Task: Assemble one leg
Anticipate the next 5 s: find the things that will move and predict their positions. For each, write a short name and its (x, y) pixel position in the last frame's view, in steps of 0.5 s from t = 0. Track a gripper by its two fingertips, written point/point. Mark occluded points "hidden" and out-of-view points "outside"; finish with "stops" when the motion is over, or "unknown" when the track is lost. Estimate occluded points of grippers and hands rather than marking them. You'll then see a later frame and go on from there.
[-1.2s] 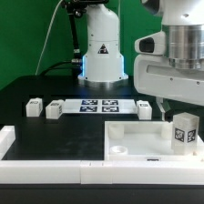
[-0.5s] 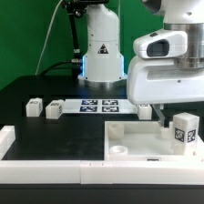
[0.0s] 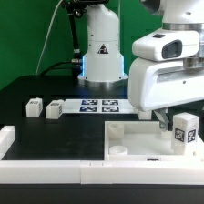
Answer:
white table leg with tags: (185, 135) (185, 135) (185, 135) (185, 135) (185, 135) (185, 135) (185, 135) (185, 135) (185, 135) (184, 135) (177, 135)
white square tabletop: (152, 143) (152, 143) (152, 143) (152, 143) (152, 143) (152, 143) (152, 143) (152, 143) (152, 143) (151, 143) (146, 142)
gripper: (171, 130)/(202, 122) (180, 128)/(194, 124) (177, 127)/(195, 126) (179, 124)/(195, 128) (180, 124)/(194, 129) (168, 123)/outside (168, 126)/outside (169, 129)/(202, 123) (176, 128)/(194, 124) (177, 127)/(195, 126) (171, 125)/(189, 128)

